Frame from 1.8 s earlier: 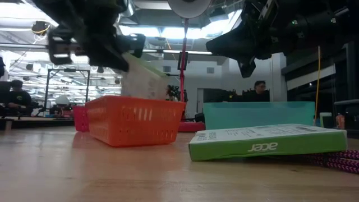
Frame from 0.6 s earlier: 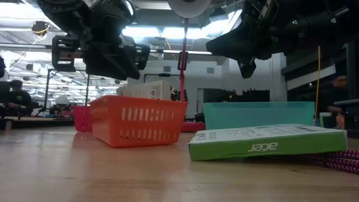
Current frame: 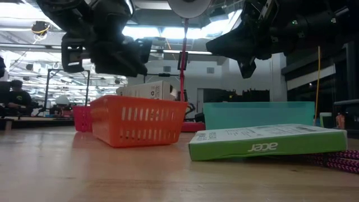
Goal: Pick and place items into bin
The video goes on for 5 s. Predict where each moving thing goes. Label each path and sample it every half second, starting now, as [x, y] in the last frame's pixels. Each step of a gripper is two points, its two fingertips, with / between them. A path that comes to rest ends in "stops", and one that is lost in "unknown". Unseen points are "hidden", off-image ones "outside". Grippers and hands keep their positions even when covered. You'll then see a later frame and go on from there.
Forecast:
white cardboard box: [144, 107] [144, 107] [136, 131] stops
robot's left gripper: [145, 72]/[137, 74] [140, 87]/[140, 87] [133, 89]/[133, 90] [123, 48]/[123, 48] [125, 38]/[125, 38] [129, 50]/[129, 50] [113, 42]/[113, 42] [88, 20]/[88, 20] [45, 24]/[45, 24] [2, 2]/[1, 2] outside
robot's right gripper: [207, 47]/[207, 47] [207, 47]/[207, 47] [207, 47]/[207, 47] [207, 47]/[207, 47] [207, 50]/[207, 50] [214, 59]/[214, 59] [218, 45]/[218, 45] [220, 41]/[220, 41] [221, 46]/[221, 46] [224, 55]/[224, 55] [225, 57]/[225, 58]

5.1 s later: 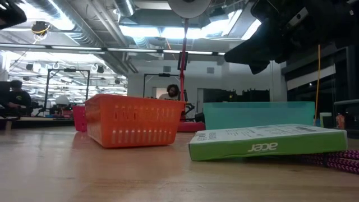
coiled black cable: hidden hidden hidden hidden hidden hidden [15, 3] [70, 11] [116, 12] [152, 12] [187, 18]
robot's left gripper: outside outside outside outside outside outside outside outside [127, 1]/outside [157, 13]/[156, 12] [201, 14]/[201, 14]
robot's right gripper: [225, 57]/[225, 57] [225, 57]/[225, 57] [225, 57]/[225, 57] [225, 58]/[225, 58] [225, 58]/[225, 58] [225, 58]/[225, 58] [225, 57]/[225, 58] [224, 50]/[224, 51] [226, 17]/[226, 18] outside/[221, 4] [211, 0]/[207, 13]

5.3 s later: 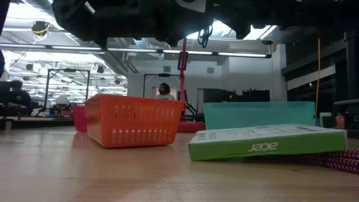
coiled black cable: [204, 26] [205, 26] [215, 22] [225, 19] [234, 16] [240, 32] [246, 49] [251, 64] [254, 73] [253, 85] [249, 95]
robot's left gripper: [212, 19]/[212, 18] [212, 22]/[212, 21] [211, 23]/[211, 22] [188, 17]/[186, 14] [142, 14]/[141, 14] [120, 12]/[120, 11] [120, 13]/[120, 13] [119, 19]/[119, 18] [119, 20]/[118, 20] [118, 23]/[118, 23] [118, 23]/[118, 23]
robot's right gripper: outside/[207, 9] outside/[202, 4] [198, 5]/[197, 6] outside/[204, 0] outside [233, 3]/[233, 5] [237, 46]/[238, 47] [241, 70]/[242, 71] [245, 80]/[246, 81] [246, 92]/[247, 93] [244, 105]/[246, 106]

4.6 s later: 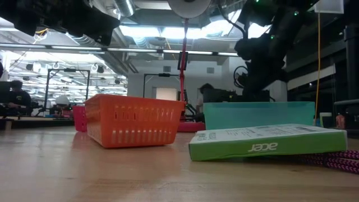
coiled black cable: [253, 88] [248, 97] hidden hidden hidden hidden hidden hidden hidden hidden hidden
robot's left gripper: [118, 23]/[118, 23] [118, 23]/[118, 23] [118, 23]/[118, 23] [118, 23]/[118, 23] [118, 23]/[118, 23] [117, 25]/[117, 25] [116, 30]/[115, 30] stops
robot's right gripper: [247, 95]/[248, 96] [244, 105]/[246, 106] [244, 105]/[247, 106] [245, 106]/[247, 106] [241, 81]/[244, 84] [252, 48]/[252, 49] [266, 62]/[266, 63] [310, 39]/[310, 39] [307, 35]/[306, 43] [317, 29]/[316, 64] [308, 73]/[319, 102]

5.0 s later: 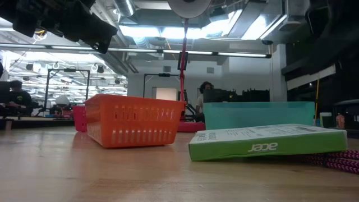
green and white Acer box: [265, 142] [265, 142] [265, 142] [265, 142] [265, 142] [263, 142] [254, 143] [252, 144] [251, 145] [250, 145] [248, 145]
robot's right gripper: [308, 73]/[319, 102] [307, 101]/[324, 129] [301, 111]/[319, 137] [311, 106]/[321, 137] [289, 116]/[300, 142] [282, 122]/[294, 147] [276, 126]/[289, 150] [279, 135]/[294, 158] [281, 144]/[299, 165] [278, 138]/[294, 160] [276, 134]/[292, 157]

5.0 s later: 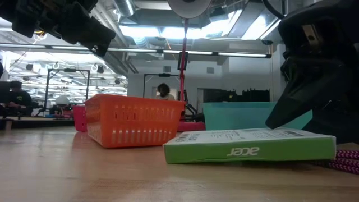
green and white Acer box: [248, 145] [248, 145] [230, 148] [208, 152] stops
robot's left gripper: [113, 35]/[113, 35] [113, 35]/[113, 35] [114, 36]/[113, 35] [113, 36]/[113, 36] [113, 36]/[113, 36] [87, 20]/[87, 20] [57, 50]/[57, 50] [44, 58]/[44, 58] [53, 65]/[52, 65] [66, 98]/[66, 98] [88, 130]/[88, 130]
robot's right gripper: [276, 134]/[292, 157] [268, 124]/[283, 149] [261, 133]/[276, 159] [263, 136]/[278, 162] [261, 135]/[275, 160] [258, 134]/[271, 157] [256, 120]/[268, 144] [254, 107]/[262, 132] [263, 60]/[266, 99] [271, 32]/[282, 78] outside/[258, 59]

